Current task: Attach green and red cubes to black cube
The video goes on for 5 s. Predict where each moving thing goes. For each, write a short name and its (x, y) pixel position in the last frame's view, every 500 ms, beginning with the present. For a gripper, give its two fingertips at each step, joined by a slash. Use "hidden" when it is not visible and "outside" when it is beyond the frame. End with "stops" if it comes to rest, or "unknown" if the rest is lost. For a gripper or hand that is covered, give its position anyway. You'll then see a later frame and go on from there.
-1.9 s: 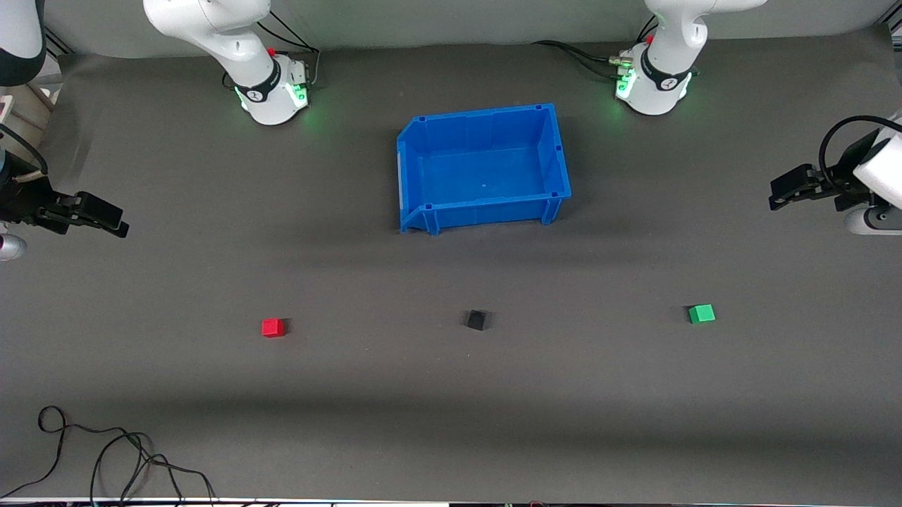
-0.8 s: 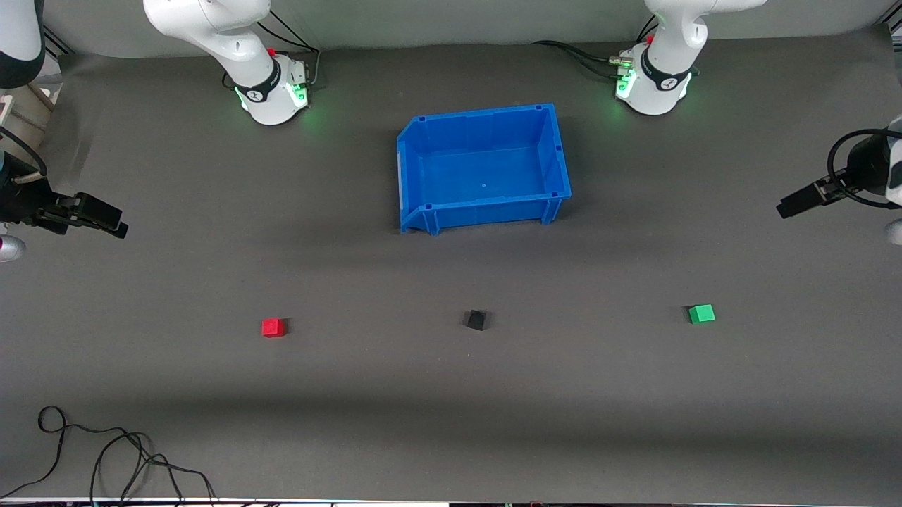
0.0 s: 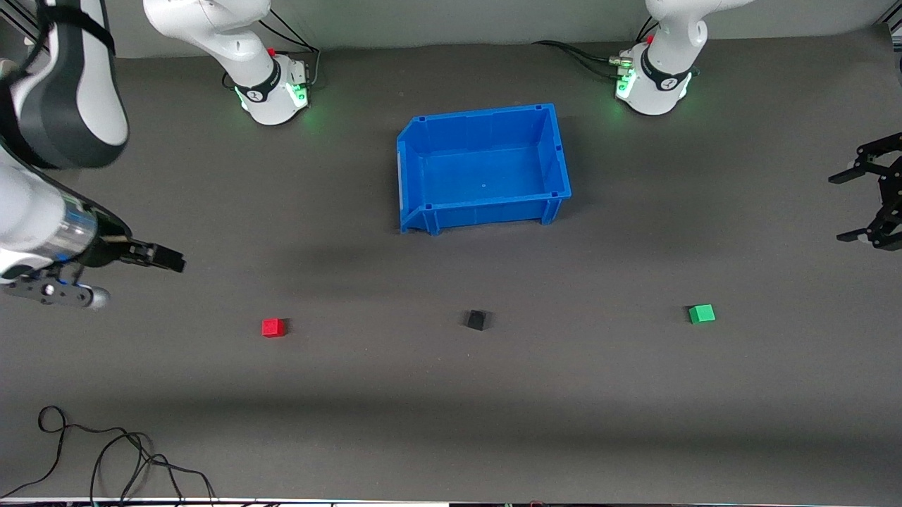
robot's left gripper: (840, 236)/(833, 183) (824, 263)/(810, 212) (769, 281)/(760, 237) (743, 300)/(733, 260) (721, 315)/(710, 278) (728, 319)/(715, 282) (726, 323)/(711, 287) (717, 322)/(702, 287) (715, 322)/(702, 289) (707, 317)/(700, 301) (709, 321)/(702, 306)
robot's right gripper: (134, 259)/(181, 267) (183, 263)/(218, 285) (199, 284)/(238, 296) (239, 312)/(278, 311) (238, 324)/(276, 319) (247, 330)/(281, 327) (252, 336)/(283, 333) (257, 338)/(286, 336) (262, 339)/(289, 337) stops

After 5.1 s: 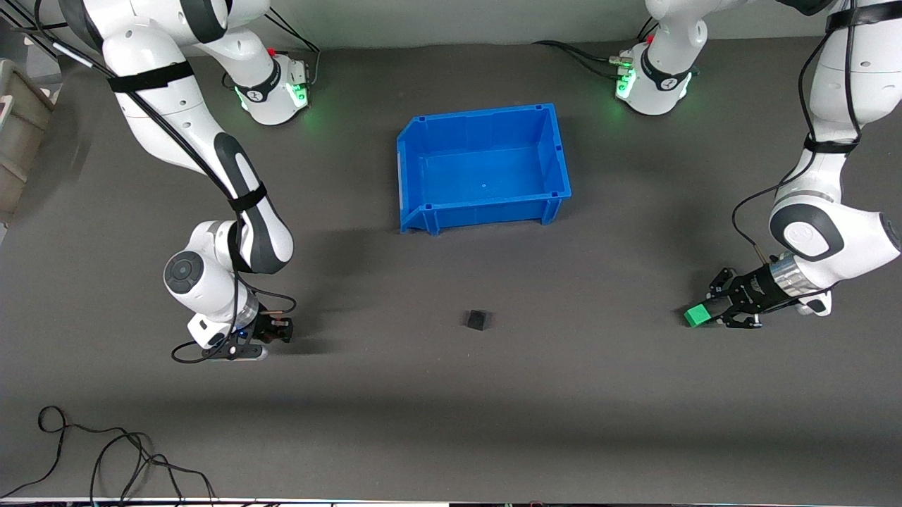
red cube: (273, 328) (274, 327) (277, 325) (286, 320) (290, 320) (294, 320) (297, 320) (299, 318) (301, 316) stops
green cube: (696, 315) (679, 316) (633, 312) (570, 310) (545, 314) (521, 317) (496, 321) (490, 320) (485, 318) (480, 316) (475, 314)
black cube: (476, 320) (476, 320) (476, 320) (476, 320) (476, 320) (476, 320) (476, 320) (472, 319) (467, 318) (463, 318) (458, 317)
robot's left gripper: (708, 322)/(702, 307) (690, 324)/(685, 309) (640, 320)/(638, 305) (576, 319)/(575, 303) (534, 328)/(535, 313) (518, 332)/(519, 317) (502, 332)/(504, 316) (496, 328)/(498, 313) (489, 325)/(491, 310) (481, 325)/(483, 310) (479, 330)/(483, 304)
robot's right gripper: (267, 340)/(287, 339) (269, 340)/(284, 339) (273, 338)/(287, 340) (280, 326)/(291, 335) (287, 324)/(296, 335) (287, 324)/(296, 335) (290, 323)/(299, 335) (291, 322)/(299, 334) (291, 322)/(299, 334) (295, 317)/(302, 330) (296, 316)/(303, 330)

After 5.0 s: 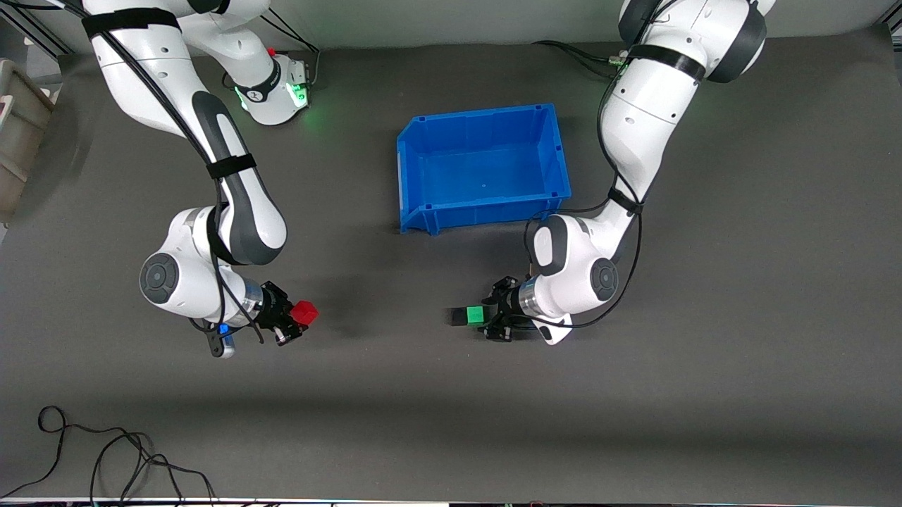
red cube: (304, 313) (304, 313) (304, 313) (314, 314) (341, 319) (381, 322) (416, 319) (430, 318) (437, 318) stops
robot's left gripper: (479, 330)/(482, 304) (510, 347)/(515, 311) (606, 342)/(618, 303) (708, 303)/(737, 271) (737, 269)/(776, 244) (745, 260)/(794, 250) (723, 271)/(775, 267) (725, 265)/(778, 263) (746, 251)/(802, 250) (773, 217)/(834, 219) (768, 211)/(828, 213)
robot's right gripper: (296, 316)/(303, 330) (296, 316)/(303, 330) (298, 313)/(304, 328) (316, 311)/(319, 328) (325, 317)/(325, 335) (389, 315)/(388, 332) (412, 311)/(411, 327) (426, 311)/(425, 327) (431, 312)/(429, 328) (431, 310)/(428, 343) (395, 311)/(394, 355)

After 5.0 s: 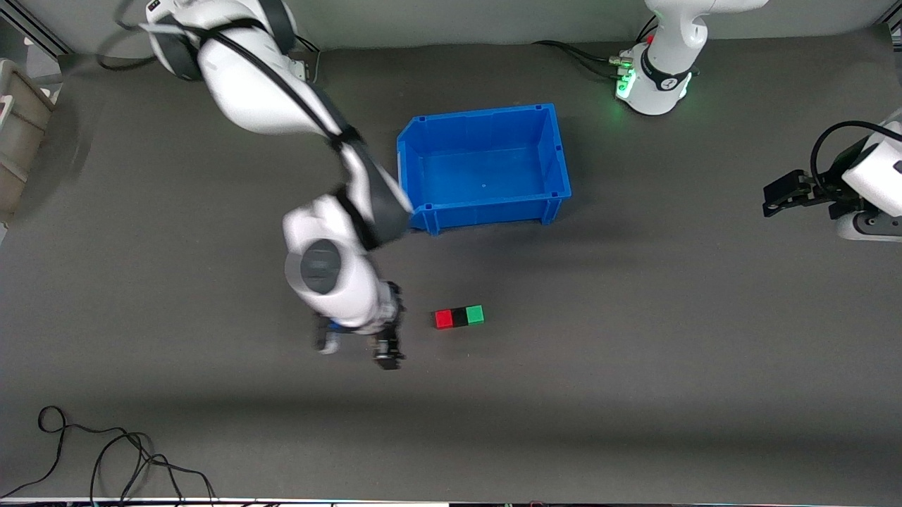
robot's right gripper: (397, 312)/(396, 356) (221, 251)/(231, 303) (97, 206)/(131, 238) (22, 220)/(71, 229) (44, 236)/(92, 243) (48, 230)/(97, 235) (52, 230)/(100, 236) (83, 220)/(132, 227) (100, 208)/(149, 215) (80, 215)/(130, 223) (90, 218)/(138, 227)

